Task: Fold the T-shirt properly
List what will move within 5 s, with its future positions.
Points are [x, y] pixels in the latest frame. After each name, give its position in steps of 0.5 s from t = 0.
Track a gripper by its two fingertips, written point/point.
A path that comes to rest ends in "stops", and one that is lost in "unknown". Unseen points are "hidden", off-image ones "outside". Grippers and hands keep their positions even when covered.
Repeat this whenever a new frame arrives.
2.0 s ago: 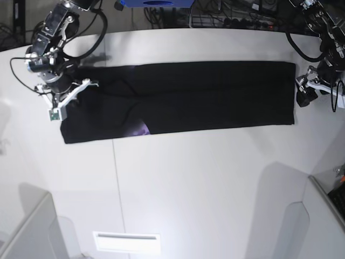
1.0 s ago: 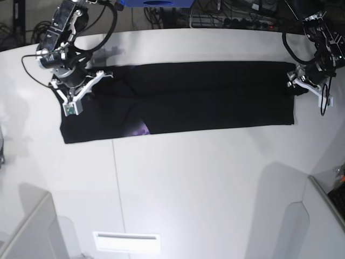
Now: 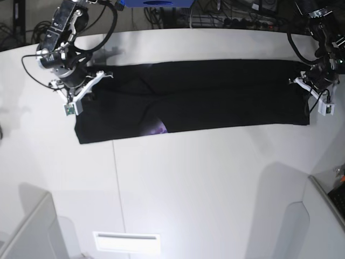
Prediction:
black T-shirt with sun print: [190, 98] [184, 98] [175, 98] [165, 99] [161, 99] [159, 99] stops
robot's left gripper: [300, 97]/[298, 97] [274, 94]/[273, 94] [241, 99]/[239, 99] [213, 99]/[211, 99] [203, 100]/[201, 100] [191, 102]/[189, 102] [192, 106]/[190, 106] [191, 102]/[190, 102] [184, 105]/[181, 104] [184, 108]/[169, 104] [158, 114]/[144, 108]

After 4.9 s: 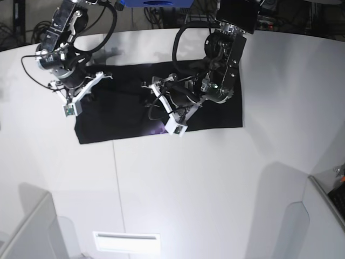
black T-shirt with sun print: [158, 99] [158, 99] [158, 99] [158, 99] [158, 99] [158, 99] [163, 99] [173, 99] [180, 100] [186, 99] [192, 98]
robot's left gripper: [157, 108]/[142, 103] [225, 102]/[225, 102] [273, 95]/[272, 95] [269, 94]/[269, 94] [249, 100]/[249, 100] [236, 99]/[236, 99] [229, 101]/[229, 101] stops
robot's right gripper: [92, 103]/[92, 103] [66, 117]/[53, 113] [76, 121]/[66, 115] [86, 116]/[76, 111] [99, 113]/[90, 111] [87, 113]/[86, 112] [108, 120]/[107, 120] [133, 123]/[131, 122] [160, 114]/[158, 114] [179, 117]/[177, 117] [191, 110]/[190, 110]

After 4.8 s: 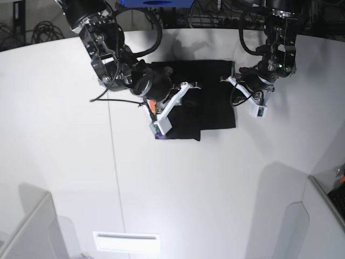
black T-shirt with sun print: [191, 98] [194, 98] [196, 97] [194, 98] [194, 97] [196, 97] [200, 95] [203, 92] [203, 92] [203, 92] [200, 94]
robot's left gripper: [230, 99]/[230, 99] [230, 99]/[229, 99] [229, 99]/[229, 99] [232, 97]/[232, 97] [261, 77]/[261, 77] [284, 76]/[284, 76] [285, 76]/[285, 76] [280, 63]/[280, 63] [322, 50]/[321, 50] [280, 76]/[258, 72] [244, 90]/[223, 85]
robot's right gripper: [193, 108]/[191, 108] [203, 106]/[201, 106] [216, 104]/[214, 105] [208, 107]/[206, 108] [208, 105]/[204, 105] [227, 110]/[207, 113] [263, 102]/[244, 112] [202, 126]/[202, 126] [144, 109]/[144, 109] [144, 96]/[144, 96] [145, 94]/[145, 94]

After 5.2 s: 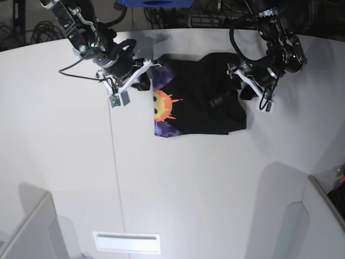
black T-shirt with sun print: [198, 96] [199, 94] [198, 94] [198, 94] [197, 94] [195, 94] [191, 93] [186, 92] [183, 98] [181, 102] [179, 102]
robot's left gripper: [241, 96]/[220, 92] [246, 94]/[225, 88] [232, 103]/[214, 101] [237, 101]/[217, 98] [242, 96]/[223, 94] [226, 103]/[212, 103] [209, 105]/[205, 103] [200, 113]/[197, 109] [186, 121]/[185, 116] [176, 124]/[176, 119] [172, 120]/[172, 115]
robot's right gripper: [146, 92]/[146, 92] [146, 93]/[146, 93] [146, 93]/[146, 93] [146, 95]/[145, 95] [146, 98]/[145, 98] [146, 98]/[146, 98] [138, 101]/[138, 101] [111, 98]/[111, 98] [93, 87]/[93, 87] [89, 81]/[89, 81] [90, 79]/[90, 79]

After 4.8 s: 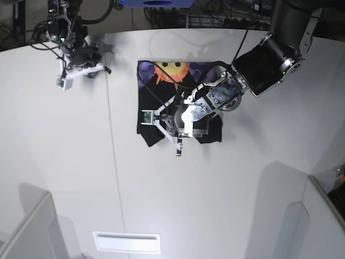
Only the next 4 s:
robot's left gripper: [172, 121]/[172, 115] [172, 121]/[172, 115] [170, 132]/[172, 113] [161, 164]/[161, 143] [215, 143]/[215, 142] [243, 73]/[243, 73] [269, 28]/[268, 28] [259, 2]/[259, 2] outside
robot's right gripper: [91, 79]/[91, 79] [91, 79]/[91, 79] [92, 79]/[91, 79] [92, 79]/[91, 79] [82, 82]/[82, 82] [88, 51]/[88, 51] [79, 7]/[79, 7] outside outside

